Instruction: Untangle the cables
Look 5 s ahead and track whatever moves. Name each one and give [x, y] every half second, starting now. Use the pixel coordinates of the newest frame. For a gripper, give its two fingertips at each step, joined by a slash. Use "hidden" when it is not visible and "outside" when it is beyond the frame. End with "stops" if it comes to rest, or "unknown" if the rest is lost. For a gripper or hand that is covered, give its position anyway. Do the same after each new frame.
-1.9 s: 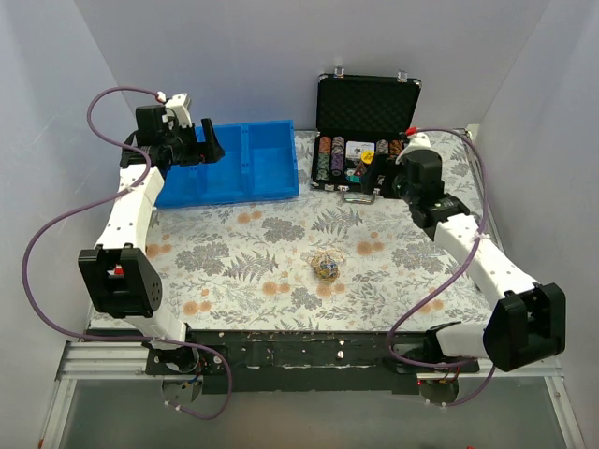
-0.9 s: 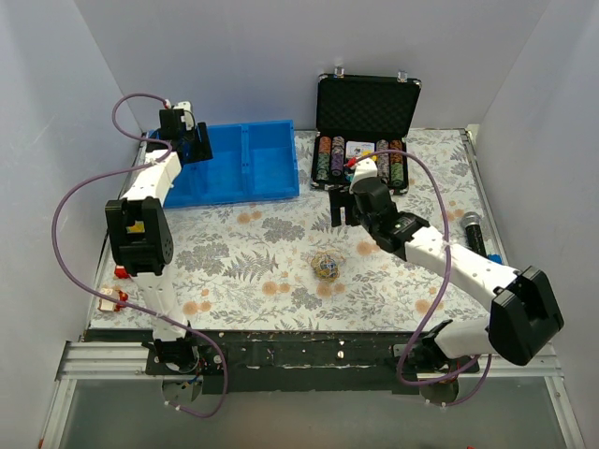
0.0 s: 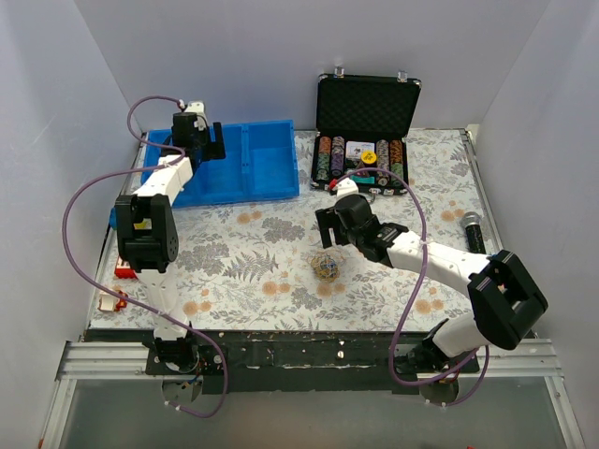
blue three-compartment bin: [222, 164] [222, 164] [227, 165] [234, 183] [237, 199] [240, 210] [262, 231] [271, 234] [275, 228] [280, 229] [282, 230]
white cable: [326, 267] [326, 267] [326, 267] [325, 270] [326, 289] [330, 302] stops
orange cable: [325, 267] [325, 267] [325, 267] [324, 270] [325, 289] [329, 302] stops
yellow cable: [326, 268] [326, 268] [326, 268] [325, 271] [326, 291] [330, 304] stops
blue cable: [328, 268] [328, 268] [328, 268] [327, 271] [327, 289] [332, 301] stops
robot's left gripper: [193, 153]/[219, 151] [192, 165]/[214, 162] [200, 167]/[207, 166] [207, 182]/[213, 182] [206, 202]/[213, 201] [212, 213]/[219, 212] [229, 227]/[237, 228] [237, 231]/[245, 231] [242, 226]/[250, 227] [248, 226]/[266, 229] [247, 216]/[277, 221]
robot's right gripper: [323, 233]/[349, 224] [322, 233]/[348, 224] [324, 238]/[349, 229] [325, 248]/[349, 240] [316, 270]/[336, 262] [324, 281]/[346, 271] [324, 228]/[350, 220] [331, 229]/[356, 221] [351, 230]/[371, 226] [358, 223]/[376, 220] [359, 213]/[373, 211]

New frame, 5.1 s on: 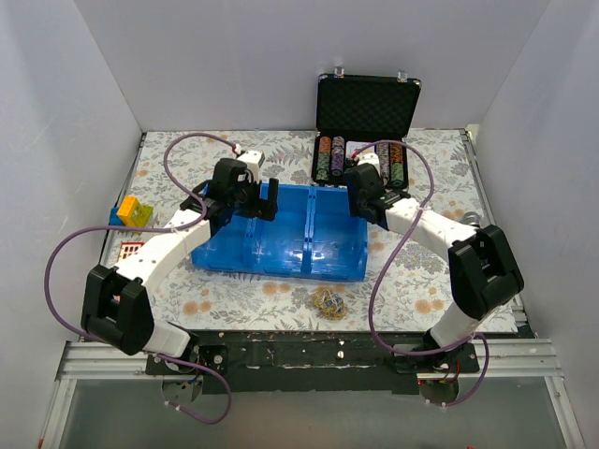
white cable: [330, 304] [330, 304] [330, 304] [330, 304] [330, 304] [330, 304] [329, 304] [328, 304] [322, 298] [316, 295] [314, 294]
orange cable: [329, 304] [329, 304] [329, 304] [329, 304] [329, 304] [329, 304] [328, 305] [327, 305] [322, 300] [316, 297] [314, 297]
yellow cable: [330, 306] [330, 306] [330, 306] [330, 306] [330, 306] [330, 306] [329, 306] [328, 306] [322, 302] [316, 299] [314, 298]
blue cable: [332, 303] [332, 303] [332, 303] [332, 303] [332, 303] [332, 303] [331, 304] [330, 305] [323, 299] [317, 296] [315, 296]
robot's left gripper: [245, 202]/[277, 209] [246, 196]/[276, 207] [253, 204]/[279, 222] [272, 242]/[284, 269] [293, 259]/[300, 286] [308, 274]/[319, 299] [318, 284]/[326, 303] [322, 292]/[323, 294] [320, 283]/[321, 285] [315, 281]/[316, 283] [313, 281]/[313, 282]
robot's right gripper: [359, 207]/[374, 205] [360, 199]/[374, 197] [355, 189]/[376, 187] [333, 234]/[355, 226] [346, 258]/[362, 253] [355, 271]/[370, 266] [356, 272]/[367, 268] [356, 271]/[365, 267] [341, 273]/[356, 265] [323, 281]/[335, 267] [316, 281]/[322, 270]

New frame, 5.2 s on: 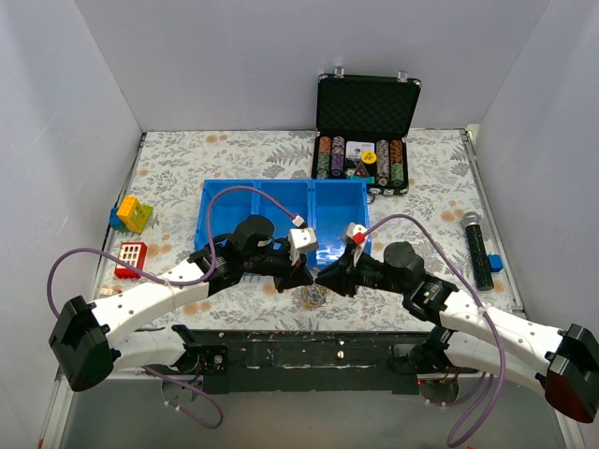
white cable: [314, 294] [315, 299] [312, 299] [309, 298] [310, 296] [314, 288] [315, 285] [318, 275] [321, 240] [273, 173] [237, 176]
blue cable: [314, 296] [316, 302] [312, 302] [309, 301] [310, 299] [316, 291] [316, 290] [317, 291] [322, 295] [323, 305] [323, 307]
robot's left gripper: [313, 281]/[313, 283] [311, 274]/[315, 293] [308, 274]/[312, 291] [312, 278]/[313, 288] [311, 283]/[311, 284] [314, 272]/[314, 274] [316, 270]/[316, 272] [320, 259]/[321, 261] [327, 194]/[328, 196] [264, 86]/[267, 89] [195, 92]/[203, 95]
robot's right gripper: [315, 279]/[317, 274] [315, 282]/[315, 282] [313, 281]/[313, 281] [312, 282]/[312, 282] [314, 280]/[317, 272] [318, 286]/[328, 267] [311, 277]/[323, 254] [301, 278]/[307, 264] [306, 297]/[313, 283] [311, 307]/[319, 293] [312, 310]/[320, 295]

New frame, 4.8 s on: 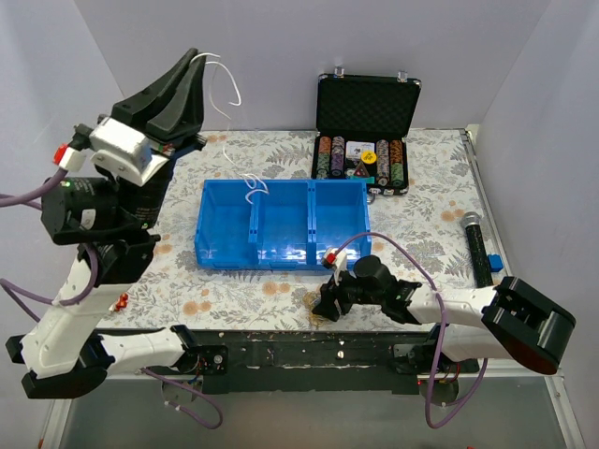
white cable: [232, 131] [242, 225] [218, 185] hidden hidden hidden hidden hidden hidden [220, 193] [227, 219]
robot's left gripper: [197, 48]/[204, 51] [229, 137]/[234, 139] [213, 137]/[217, 139] [214, 137]/[228, 141] [179, 131]/[207, 131] [184, 167]/[210, 169] [200, 176]/[212, 180] [205, 177]/[206, 177] [187, 126]/[188, 126] [208, 164]/[209, 165] [221, 189]/[226, 191]

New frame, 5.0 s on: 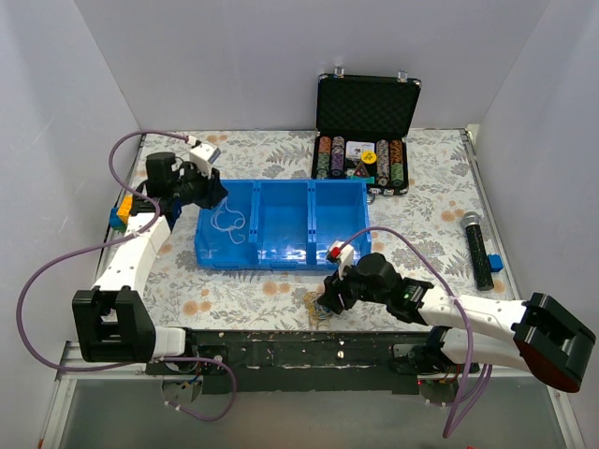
orange cable: [316, 306] [316, 306] [316, 306] [316, 306] [316, 306] [316, 305] [311, 289] [310, 287] [311, 290] [317, 273] [323, 237]
yellow cable: [314, 310] [314, 310] [314, 310] [314, 310] [314, 310] [313, 309] [308, 294] [305, 295] [303, 301] [304, 298] [296, 336]
blue cable: [322, 309] [322, 309] [322, 309] [322, 309] [322, 309] [322, 308] [314, 293] [311, 295] [311, 301] [313, 292] [314, 312]
robot's left gripper: [223, 189]/[228, 192] [241, 192]/[257, 207] [299, 265]/[304, 283] [304, 282]/[312, 296] [304, 286]/[312, 296] [308, 295]/[309, 296] [314, 277]/[315, 279] [317, 272]/[317, 274] [321, 261]/[321, 262] [330, 239]/[330, 240] [334, 173]/[334, 176]
robot's right gripper: [317, 300]/[326, 289] [318, 298]/[327, 286] [323, 297]/[332, 286] [325, 297]/[334, 286] [326, 296]/[335, 285] [328, 296]/[337, 286] [323, 287]/[338, 271] [308, 278]/[321, 259] [307, 277]/[318, 259] [300, 279]/[308, 266] [310, 297]/[316, 287]

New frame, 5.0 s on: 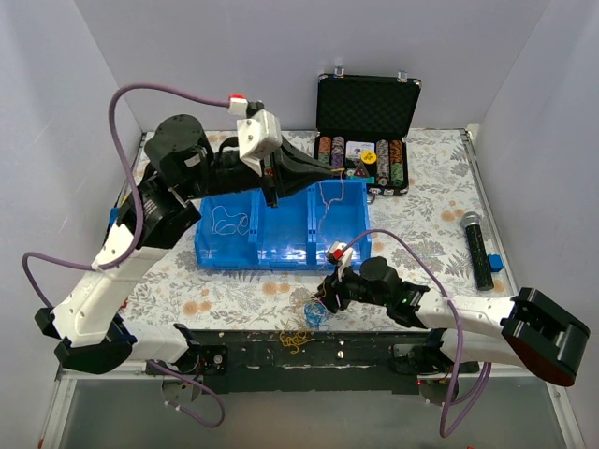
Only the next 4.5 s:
orange cable: [324, 235] [320, 208] [320, 224] [320, 222] [318, 207] [301, 156] [272, 104] [293, 168] [306, 194] [314, 210]
yellow cable: [296, 339] [291, 328] [296, 330] [313, 336] stops
blue cable: [314, 313] [312, 306] [315, 298] [316, 294] [316, 294] [313, 296] [316, 305] stops
robot's left gripper: [333, 170]/[334, 172] [323, 130]/[324, 132] [320, 155]/[321, 158] [320, 159]/[321, 161] [320, 147]/[321, 149] [291, 89]/[292, 93] [210, 19]/[214, 22] [278, 102]/[281, 104] [289, 143]/[291, 145] [283, 113]/[285, 114]
robot's right gripper: [310, 298]/[317, 288] [316, 299]/[323, 290] [314, 270]/[329, 252] [308, 274]/[321, 254] [298, 273]/[306, 259] [298, 292]/[304, 282] [303, 304]/[311, 291] [307, 299]/[311, 291] [314, 300]/[319, 293] [317, 298]/[322, 291]

